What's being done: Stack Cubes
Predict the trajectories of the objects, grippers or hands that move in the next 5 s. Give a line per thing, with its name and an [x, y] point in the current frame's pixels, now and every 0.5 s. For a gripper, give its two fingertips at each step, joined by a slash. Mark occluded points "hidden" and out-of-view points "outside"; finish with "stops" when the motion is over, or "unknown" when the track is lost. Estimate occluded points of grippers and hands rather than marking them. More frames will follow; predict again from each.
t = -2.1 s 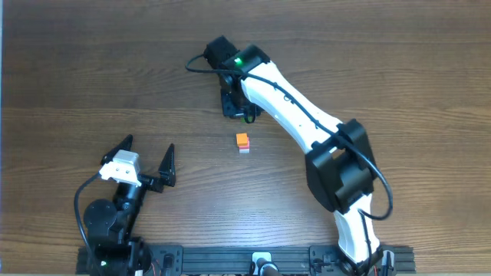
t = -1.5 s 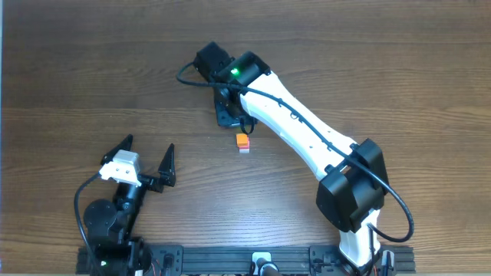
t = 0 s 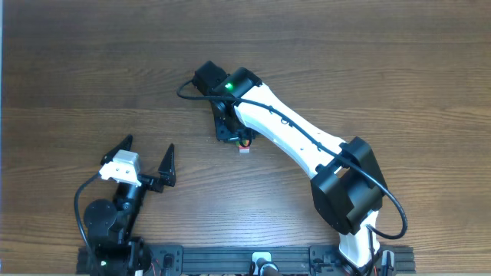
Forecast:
robot's right gripper: [237, 135]/[243, 134] [237, 134]/[243, 133] [237, 133]/[243, 132] [238, 132]/[243, 132] [238, 132]/[243, 131] [235, 133]/[247, 132] [226, 132]/[253, 129] [227, 100]/[259, 97] [230, 102]/[258, 98] [231, 102]/[257, 99] [234, 107]/[255, 104]

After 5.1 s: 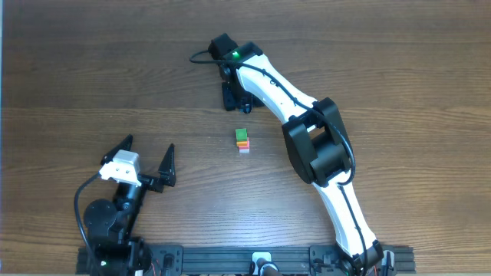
blue cube: [244, 107] [244, 107] [245, 103] [243, 113] [241, 123] [239, 130] stops
robot's right gripper: [236, 106]/[253, 104] [242, 105]/[246, 105] [241, 99]/[246, 98] [245, 91]/[251, 90] [246, 123]/[252, 122] [239, 127]/[245, 127] [238, 129]/[244, 128] stops

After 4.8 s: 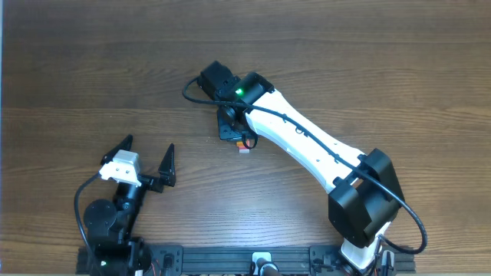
robot's right gripper: [238, 132]/[244, 131] [238, 132]/[244, 131] [235, 133]/[246, 131] [233, 133]/[248, 131] [221, 124]/[258, 119] [295, 50]/[337, 50] [342, 73]/[387, 78] [356, 114]/[399, 120] [348, 132]/[391, 135] [352, 132]/[396, 134] [347, 135]/[388, 138]

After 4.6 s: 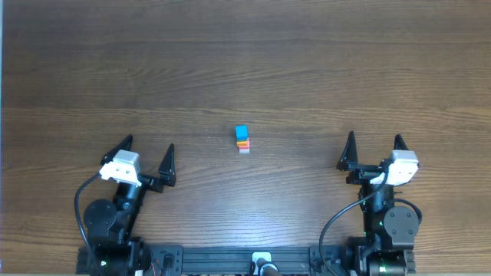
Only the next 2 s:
robot's right gripper: [352, 132]/[395, 135] [346, 137]/[386, 140] stops

